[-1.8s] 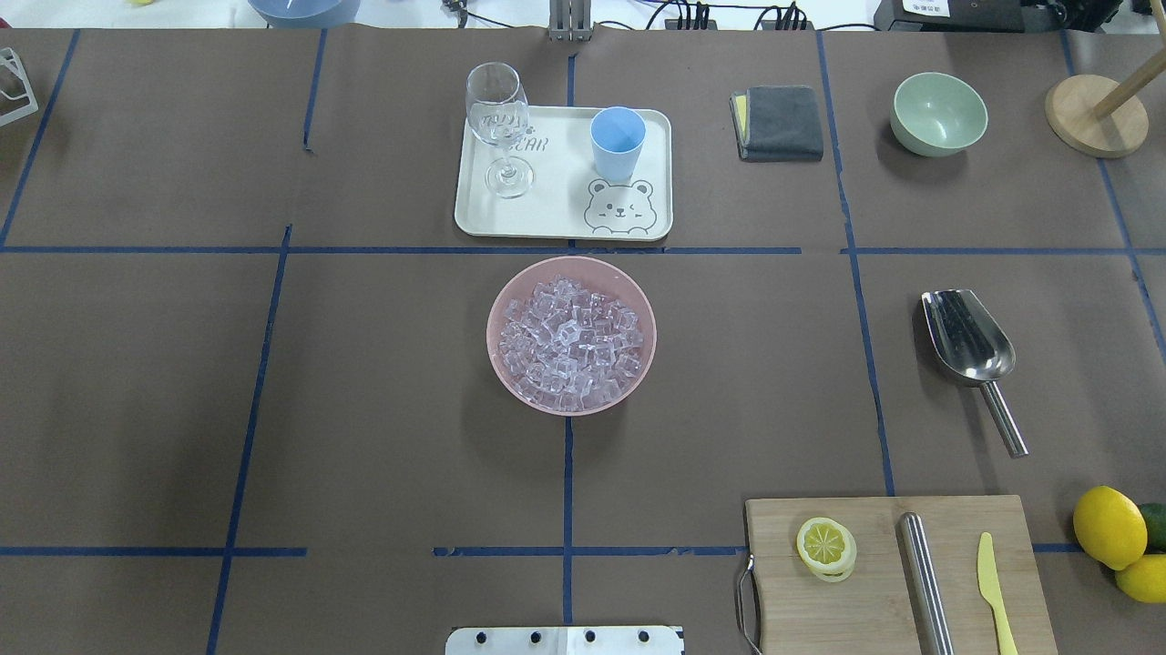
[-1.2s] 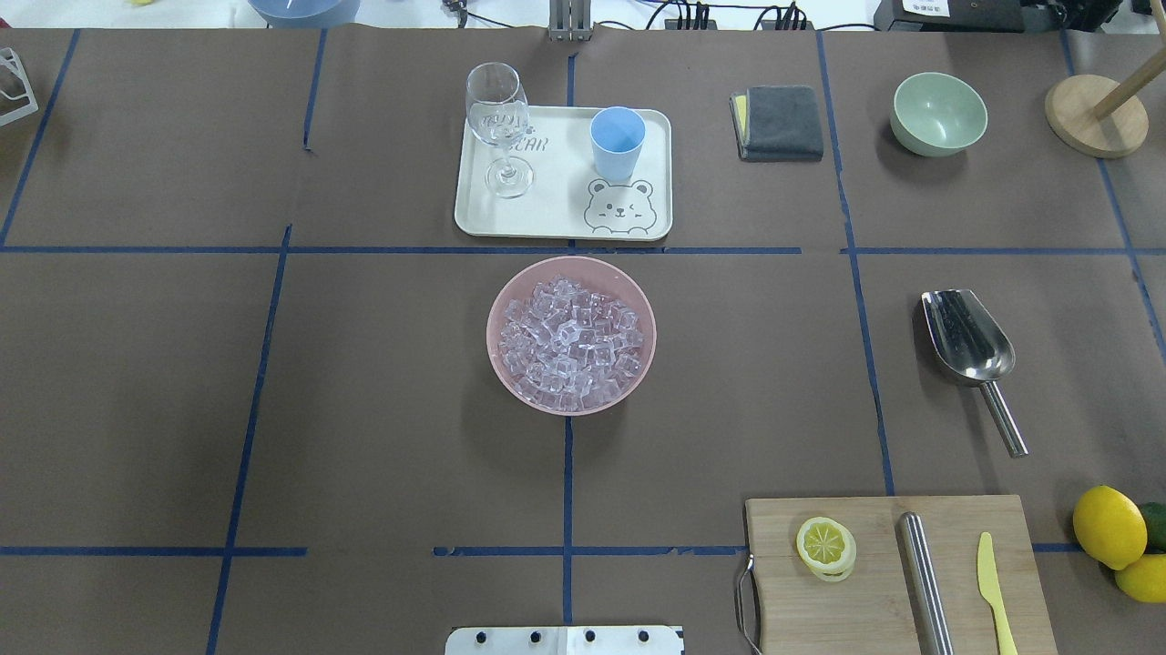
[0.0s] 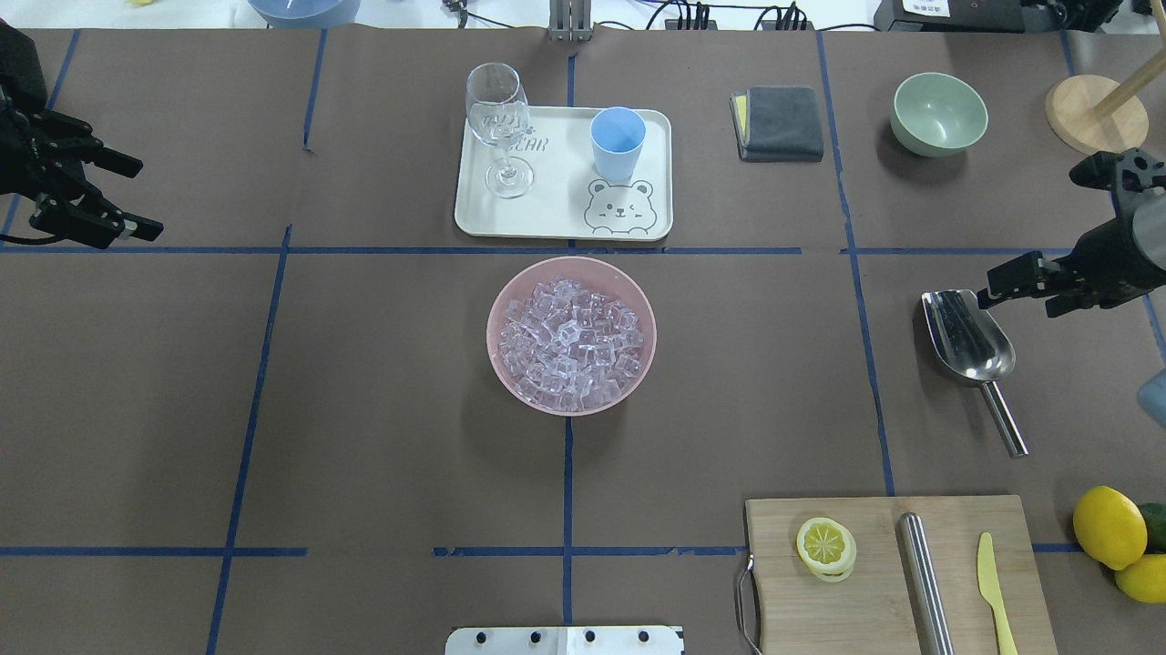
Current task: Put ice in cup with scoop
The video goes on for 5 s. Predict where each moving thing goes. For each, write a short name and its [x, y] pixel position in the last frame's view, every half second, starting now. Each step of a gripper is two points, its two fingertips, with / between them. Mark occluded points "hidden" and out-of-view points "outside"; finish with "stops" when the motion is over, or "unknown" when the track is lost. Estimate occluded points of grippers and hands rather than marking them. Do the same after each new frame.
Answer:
metal scoop: [973, 357] [973, 357] [973, 357] [973, 357] [973, 341] [974, 324] [975, 307] [954, 254] [932, 195] [906, 169] [875, 190]
robot's left gripper: [140, 174]/[159, 232] [157, 183]/[174, 242] [159, 184]/[175, 243] [160, 185]/[176, 244] [161, 185]/[176, 244] [163, 182]/[178, 243] [203, 183]/[215, 246] [247, 209]/[254, 273] [258, 209]/[266, 271] [263, 213]/[272, 275] [287, 213]/[295, 276]
robot's right gripper: [980, 305]/[1044, 312] [966, 383]/[1032, 383] [950, 416]/[1018, 412] [957, 422]/[1020, 418] [976, 426]/[1018, 423] [986, 412]/[1002, 411] [964, 355]/[980, 352] [946, 315]/[960, 307] [942, 271]/[956, 263] [928, 249]/[943, 240] [918, 248]/[931, 235]

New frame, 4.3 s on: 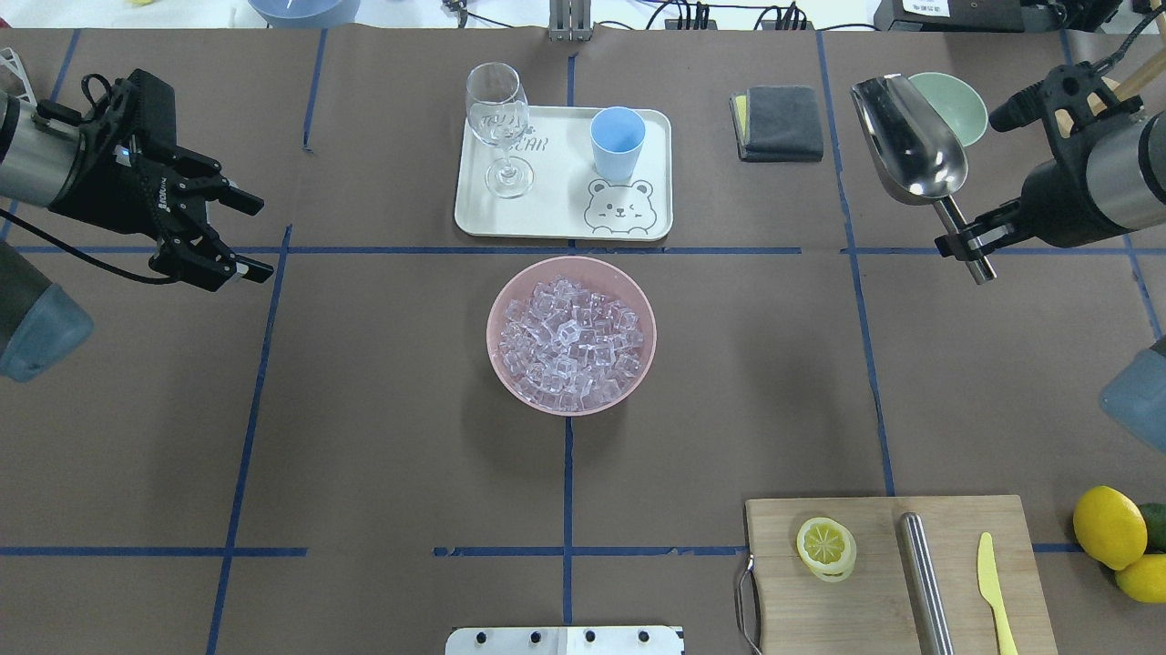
metal scoop: [918, 160] [887, 182] [856, 204] [812, 247] [769, 290] [749, 315] [741, 328] [725, 313] [720, 306] [713, 303] [707, 299]
robot's left gripper: [262, 212]/[270, 274] [271, 213]/[279, 275] [334, 224]/[344, 289] [392, 259]/[403, 325] [422, 289]/[433, 355] [446, 325]/[456, 391] [473, 344]/[485, 410] [483, 349]/[496, 414] [482, 337]/[495, 402] [481, 318]/[495, 381] [478, 315]/[492, 378]
robot's right gripper: [939, 249]/[954, 241] [918, 251]/[933, 241] [923, 265]/[933, 250] [893, 289]/[900, 271] [862, 319]/[866, 299] [849, 323]/[851, 304] [841, 320]/[840, 300] [821, 296]/[818, 276] [815, 281]/[812, 260] [810, 278]/[807, 257] [795, 277]/[792, 257]

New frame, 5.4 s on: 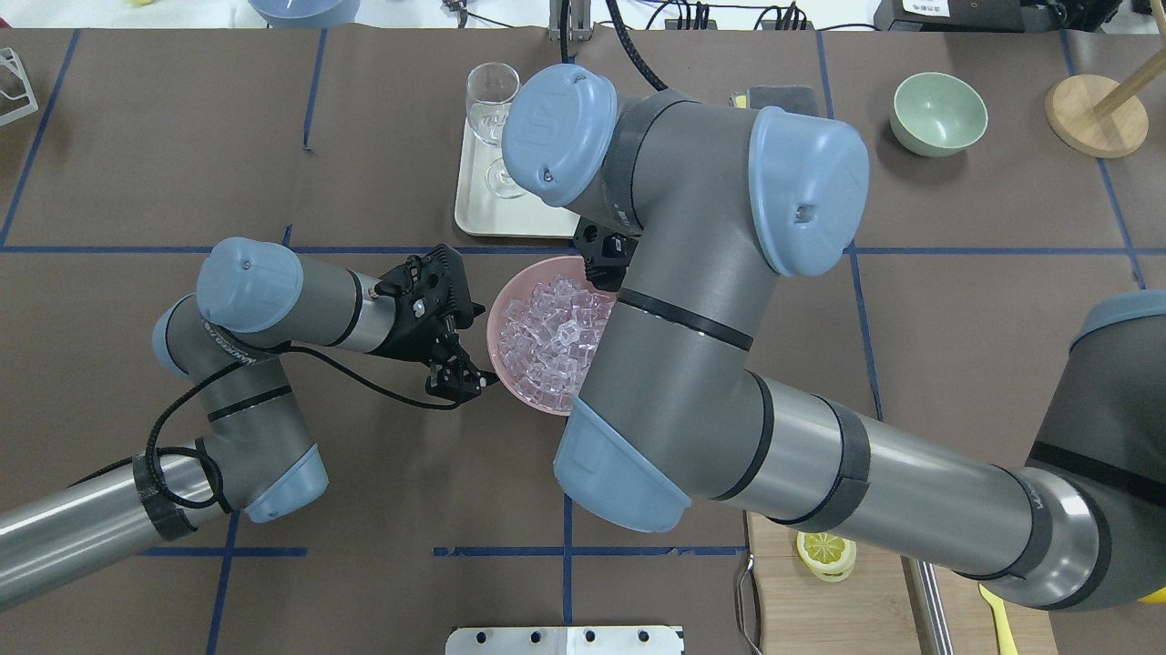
metal scoop: [701, 297] [690, 296] [673, 305] [658, 314] [648, 320] [638, 324] [627, 326] [618, 329] stops
robot's right gripper: [774, 270]/[771, 250] [770, 275]/[767, 256] [745, 280]/[741, 261] [737, 289]/[733, 271] [729, 302]/[725, 284] [719, 306]/[714, 289] [712, 310]/[707, 292] [707, 316]/[702, 299] [697, 320]/[693, 303] [698, 328]/[695, 311] [703, 332]/[703, 316]

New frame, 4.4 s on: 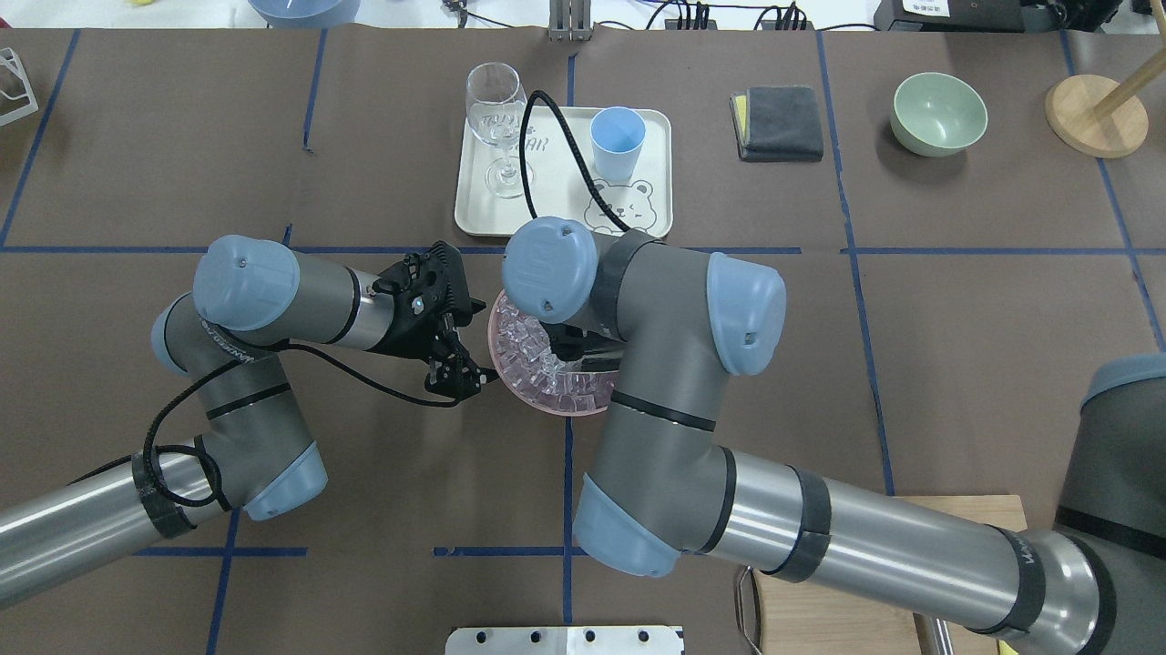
metal scoop: [612, 335] [612, 332] [607, 324] [598, 314] [621, 283] [646, 251] [693, 190] [718, 158] [717, 145] [708, 149] [700, 148]
robot's left gripper: [482, 311]/[495, 374] [481, 305]/[494, 369] [477, 300]/[491, 363] [474, 296]/[489, 359] [474, 296]/[488, 359] [428, 276]/[442, 338] [297, 198]/[322, 257] [184, 116]/[221, 173] [103, 94]/[152, 146] [8, 105]/[67, 154] outside/[39, 155]
robot's right gripper: [698, 327]/[694, 311] [704, 331]/[703, 315] [690, 338]/[691, 322] [678, 335]/[679, 319] [678, 324]/[680, 308] [712, 297]/[716, 281] [773, 245]/[781, 230] [787, 228]/[798, 215] [783, 220]/[795, 207] [764, 231]/[776, 219] [744, 210]/[756, 199]

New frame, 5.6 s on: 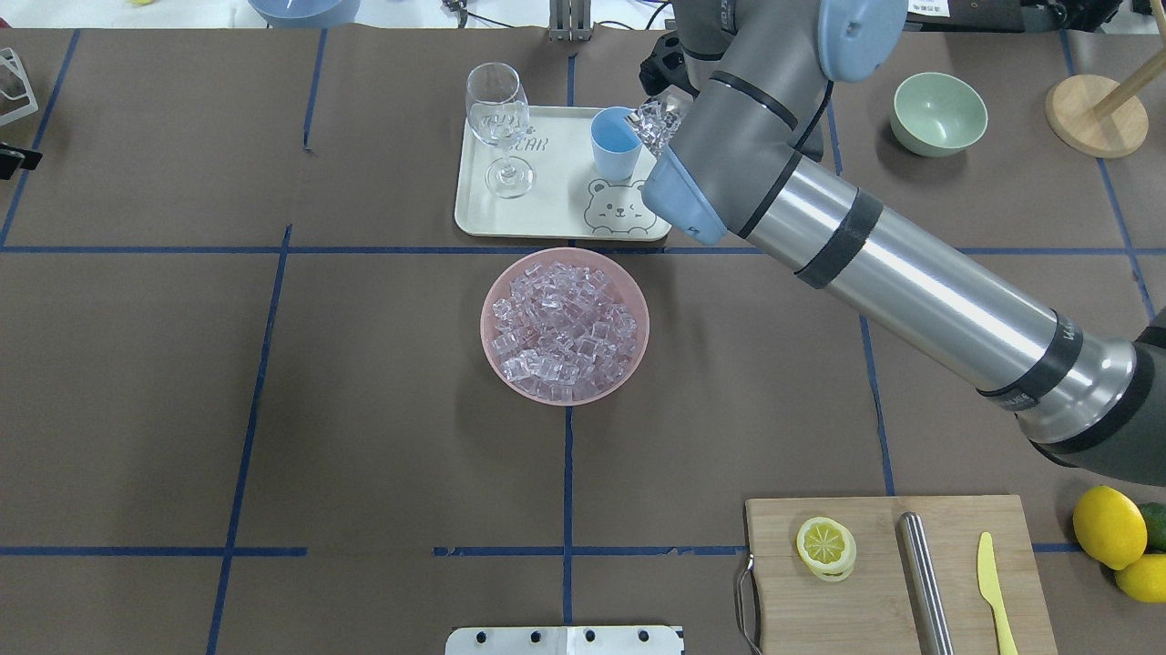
metal scoop: [692, 142] [686, 137] [682, 134] [681, 131] [680, 129] [680, 129] [685, 130] [710, 120] [745, 101] [847, 79] [922, 112]
robot's left gripper: outside/[32, 160] outside/[31, 161] outside/[36, 167] outside/[40, 173] outside/[36, 170] outside/[29, 177] outside/[27, 178] outside/[28, 176] outside/[20, 183] outside outside
robot's right gripper: [741, 206]/[754, 195] [732, 204]/[745, 193] [738, 198]/[751, 186] [756, 193]/[768, 179] [767, 186]/[779, 171] [772, 182]/[783, 168] [773, 176]/[784, 161] [777, 173]/[788, 157] [830, 168]/[841, 153] [915, 154]/[930, 142] [961, 187]/[978, 179]

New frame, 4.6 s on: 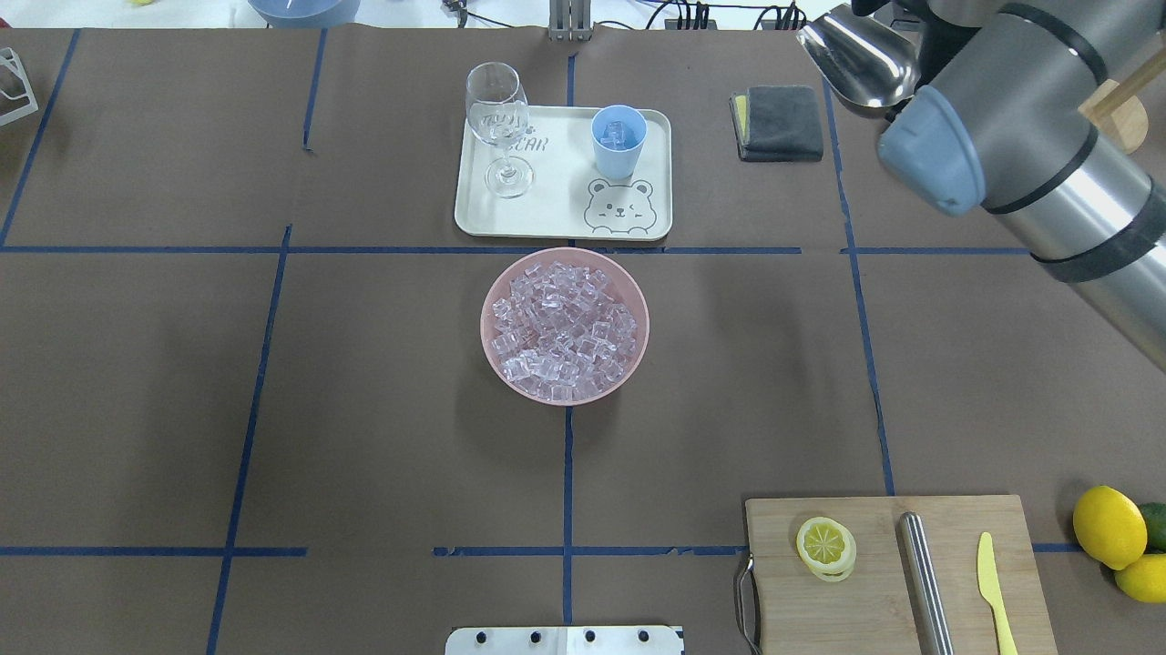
metal scoop: [871, 75] [932, 119] [971, 205] [997, 289] [983, 338] [978, 349] stops
robot's right gripper: [924, 155]/[939, 144] [968, 201]/[985, 193] [1001, 308]/[1020, 304] [1007, 370]/[1026, 368] [996, 419]/[1013, 417] [992, 431]/[1008, 428] [981, 427]/[1014, 421] [967, 408]/[1036, 396] [1027, 325]/[1103, 320] [1147, 265]/outside outside

